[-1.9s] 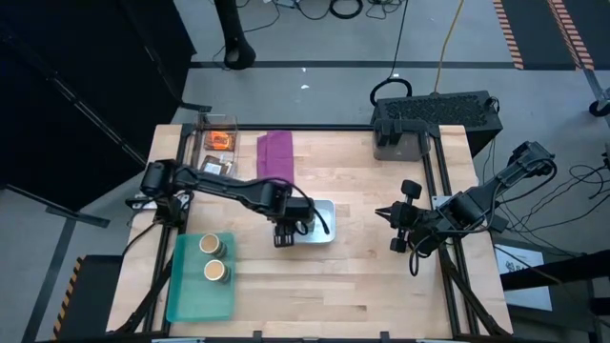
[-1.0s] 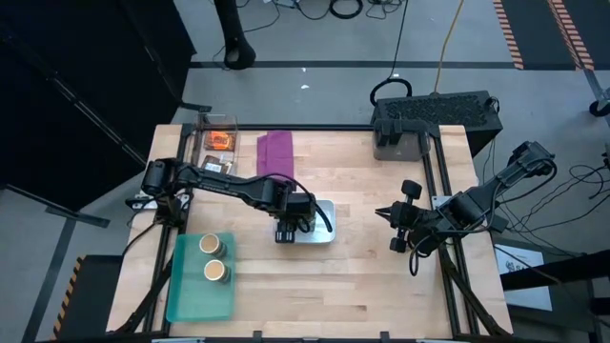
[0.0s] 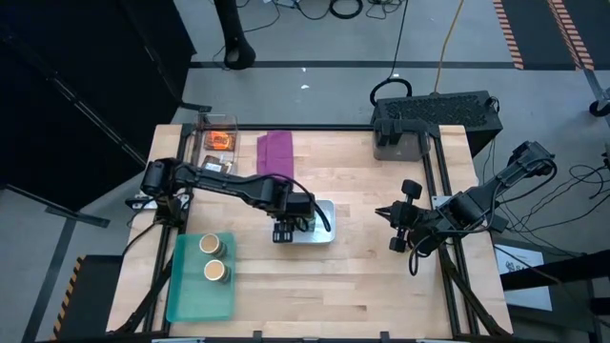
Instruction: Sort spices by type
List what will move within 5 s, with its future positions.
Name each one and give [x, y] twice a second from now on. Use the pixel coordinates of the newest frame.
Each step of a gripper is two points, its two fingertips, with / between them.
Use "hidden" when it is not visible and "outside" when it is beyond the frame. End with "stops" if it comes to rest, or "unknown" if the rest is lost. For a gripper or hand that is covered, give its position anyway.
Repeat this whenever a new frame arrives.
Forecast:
robot's left gripper: [291, 207]/[291, 223] [287, 191]/[288, 206] [295, 195]/[295, 196] [293, 207]/[293, 207] [286, 199]/[286, 200] [299, 227]/[299, 228] [300, 222]/[300, 223] [313, 229]/[313, 229] [313, 218]/[313, 218] [309, 227]/[309, 228] [311, 216]/[311, 217]

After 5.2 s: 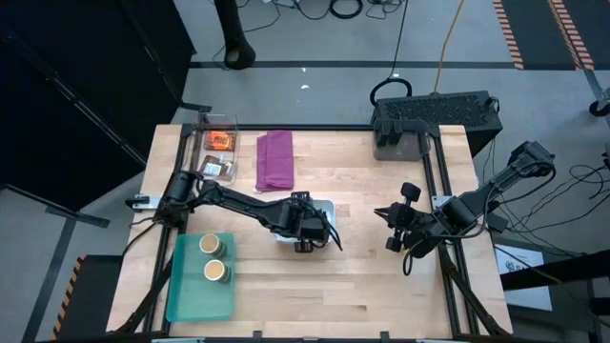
robot's left gripper: [311, 218]/[311, 218] [292, 232]/[292, 232] [295, 215]/[295, 215] [292, 214]/[292, 214] [294, 224]/[294, 224] [321, 234]/[320, 234] [326, 204]/[326, 204] [304, 196]/[304, 196] [284, 214]/[285, 214] [282, 193]/[282, 194] [282, 191]/[282, 191]
robot's right gripper: [375, 211]/[375, 211] [375, 211]/[375, 211] [375, 211]/[375, 211] [375, 211]/[375, 211] [376, 208]/[376, 208] [377, 226]/[377, 226] [389, 188]/[389, 188] [416, 240]/[416, 240] [437, 235]/[437, 235] [434, 230]/[440, 227] [427, 234]/[446, 224]

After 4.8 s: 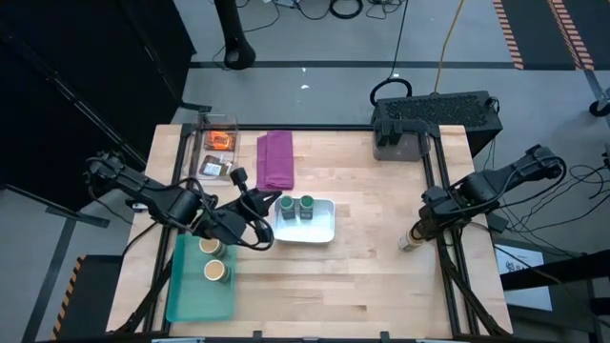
spice jar with wooden lid: [411, 239] [411, 239] [411, 239] [411, 239] [404, 237] [393, 233] [365, 255] [342, 271] [327, 277] [326, 270] [325, 263]
robot's left gripper: [282, 191]/[282, 191] [282, 191]/[283, 191] [282, 191]/[283, 191] [283, 193]/[283, 193] [283, 193]/[283, 193] [285, 213]/[285, 213] [283, 250]/[283, 250] [290, 257]/[290, 257] [295, 264]/[295, 265] [299, 266]/[299, 275] [311, 245]/[314, 270]
robot's right gripper: [429, 233]/[443, 225] [413, 230]/[433, 221] [408, 236]/[429, 225] [405, 241]/[424, 231] [405, 244]/[418, 238] [393, 239]/[404, 230] [363, 260]/[371, 246] [347, 283]/[351, 266] [334, 286]/[336, 267] [328, 273]/[330, 254] [329, 267]/[331, 248]

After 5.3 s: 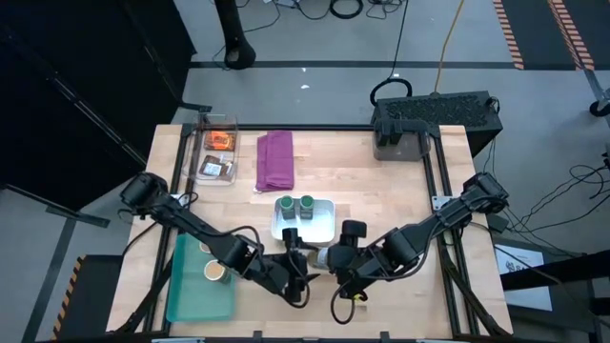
spice jar with wooden lid: [324, 258] [324, 261] [323, 262] [320, 257] [316, 270] [312, 303] [309, 309] [309, 300] [310, 298] [311, 294] [313, 289]
robot's left gripper: [319, 248]/[320, 273] [327, 250]/[328, 274] [326, 250]/[328, 271] [319, 245]/[325, 266] [315, 253]/[322, 274] [317, 282]/[320, 307] [320, 293]/[318, 319] [318, 285]/[316, 311] [318, 282]/[317, 307] [318, 278]/[318, 304] [319, 273]/[320, 298]
robot's right gripper: [330, 267]/[332, 248] [330, 268]/[331, 249] [328, 273]/[330, 252] [327, 271]/[332, 241] [351, 268]/[360, 235] [361, 291]/[372, 258] [347, 288]/[360, 258] [342, 279]/[355, 249] [339, 284]/[351, 254] [332, 314]/[336, 278] [314, 311]/[316, 275]

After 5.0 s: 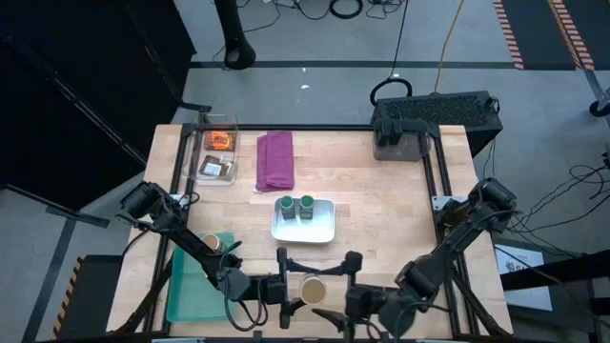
spice jar with wooden lid: [313, 289] [309, 290] [313, 288] [317, 282] [322, 280] [338, 277] [350, 274] [349, 272] stops
robot's left gripper: [319, 273]/[320, 298] [319, 273]/[320, 300] [318, 272]/[319, 299] [319, 269]/[321, 295] [319, 264]/[322, 293] [318, 266]/[320, 298] [327, 263]/[328, 296] [340, 259]/[337, 291] [345, 258]/[341, 289] [350, 253]/[345, 284] [354, 255]/[351, 278]
robot's right gripper: [314, 311]/[316, 275] [302, 301]/[303, 277] [304, 298]/[305, 276] [312, 291]/[314, 270] [311, 288]/[313, 267] [331, 275]/[334, 255] [343, 280]/[345, 261] [342, 275]/[344, 257] stops

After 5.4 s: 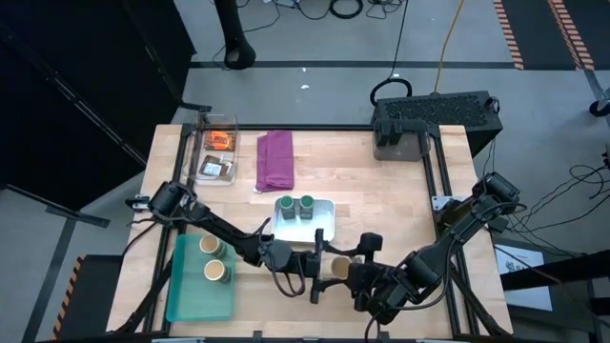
spice jar with wooden lid: [347, 269] [300, 283] [254, 298] [216, 308] [214, 298] [215, 289] [217, 283] [216, 283] [214, 286] stops
spice jar with wooden lid: [217, 272] [217, 272] [217, 272] [217, 271] [217, 271] [218, 268] [219, 262] stops
robot's left gripper: [352, 256]/[350, 279] [336, 250]/[339, 273] [267, 294]/[265, 319] [223, 300]/[221, 324] [214, 290]/[215, 312] [217, 281]/[219, 302] [221, 274]/[224, 295] [220, 272]/[224, 293] [220, 272]/[225, 296] [213, 276]/[219, 299] [201, 280]/[208, 304]
robot's right gripper: [340, 276]/[343, 253] [346, 277]/[351, 250] [350, 258]/[357, 232] [339, 260]/[346, 233] [334, 261]/[341, 234] [323, 255]/[331, 228] stops

